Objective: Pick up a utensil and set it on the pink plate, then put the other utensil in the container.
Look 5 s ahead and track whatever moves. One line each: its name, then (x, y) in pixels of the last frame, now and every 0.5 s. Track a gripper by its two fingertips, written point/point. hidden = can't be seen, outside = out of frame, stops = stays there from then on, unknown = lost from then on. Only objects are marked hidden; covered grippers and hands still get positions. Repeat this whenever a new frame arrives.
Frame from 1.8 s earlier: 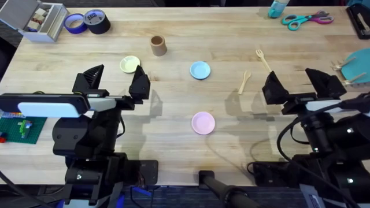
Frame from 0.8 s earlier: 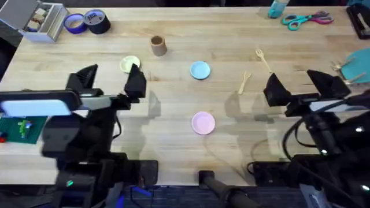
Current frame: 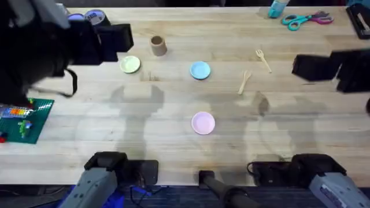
wooden fork: (264, 61) (264, 61) (264, 61) (264, 61) (264, 61) (264, 61) (264, 61) (264, 61) (263, 61) (263, 60) (271, 38)
left gripper: (104, 35)/(131, 36) (130, 42)/(147, 42) (130, 39)/(147, 39) stops
right gripper: (294, 65)/(330, 61) (280, 62)/(305, 57) (281, 48)/(305, 44) (277, 36)/(302, 33) (265, 38)/(294, 36) (255, 51)/(286, 50) (249, 57)/(276, 57) (253, 60)/(271, 58) (259, 59)/(266, 59) (261, 58)/(264, 58) (269, 36)/(273, 36)

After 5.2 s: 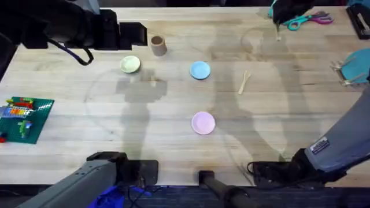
wooden fork: (277, 24) (309, 5) (329, 1) (326, 3) (276, 22) (246, 55) (225, 70) (213, 94) (204, 109) (203, 119) (203, 122)
right gripper: (275, 22)/(279, 22) outside outside outside (273, 18)/(278, 19) (243, 55)/(247, 54) (223, 70)/(226, 69) (210, 95)/(214, 93) (201, 111)/(204, 108) (197, 120)/(200, 116) (196, 122)/(200, 119)

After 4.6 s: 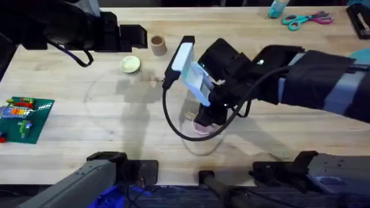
left gripper: (131, 40)/(147, 39) (131, 40)/(147, 39) (131, 40)/(147, 39) (131, 40)/(147, 39) (131, 40)/(147, 39) (131, 40)/(147, 39) (131, 40)/(147, 39) (131, 40)/(147, 39) (131, 39)/(147, 38) (125, 37)/(139, 36) (111, 35)/(121, 35)
right gripper: (196, 121)/(199, 118) (197, 123)/(200, 119) (197, 124)/(200, 120) (198, 125)/(201, 121) (198, 122)/(202, 117) (198, 125)/(205, 110) (208, 103)/(218, 89) (225, 80)/(237, 72) (240, 71)/(252, 66) (239, 67)/(256, 66) (242, 62)/(263, 66)

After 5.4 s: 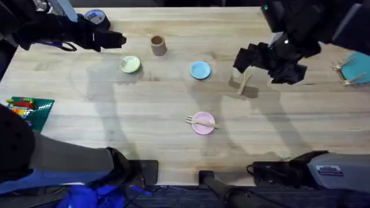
wooden spoon: (245, 82) (245, 82) (245, 82) (245, 82) (244, 82) (244, 82) (239, 66) (232, 41) (222, 18) (201, 4) (187, 1)
right gripper: (235, 69)/(272, 82) (231, 74)/(263, 89) (228, 73)/(256, 88) (231, 74)/(251, 85) (237, 77)/(247, 83) (240, 79)/(246, 82) (237, 65)/(241, 67) (230, 40)/(234, 42) (224, 21)/(228, 21) outside outside

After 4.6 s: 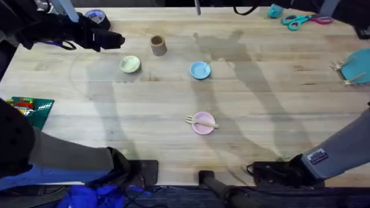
wooden spoon: (197, 1) (185, 1) (173, 1) (166, 2) (161, 6) (155, 12) (155, 18) (152, 24) (151, 29) (152, 33) (153, 35)
left gripper: (114, 39)/(125, 40) (113, 36)/(126, 40) (112, 33)/(127, 39) stops
right gripper: outside outside (162, 1)/(165, 0) (160, 3)/(163, 0) (158, 7)/(159, 3) (154, 14)/(155, 11) (154, 19)/(155, 16) (151, 24)/(152, 22) (149, 29)/(151, 27) (151, 33)/(152, 31) (151, 35)/(153, 32)

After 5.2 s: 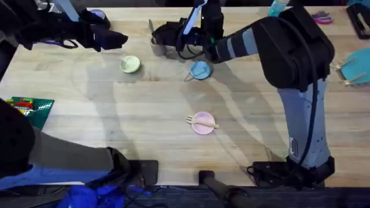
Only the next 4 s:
left gripper: (112, 31)/(128, 38) (112, 31)/(128, 38) (112, 31)/(128, 38) (112, 31)/(128, 38) (112, 31)/(128, 38) (112, 31)/(128, 38) (110, 31)/(128, 37) (108, 33)/(127, 36) (105, 34)/(127, 35)
right gripper: (151, 35)/(153, 32) (151, 38)/(154, 32) (150, 42)/(157, 29) (151, 40)/(161, 23) (157, 30)/(168, 15) (166, 18)/(176, 4) (185, 15)/(198, 3) (212, 18)/(229, 9) (239, 22)/(260, 15)

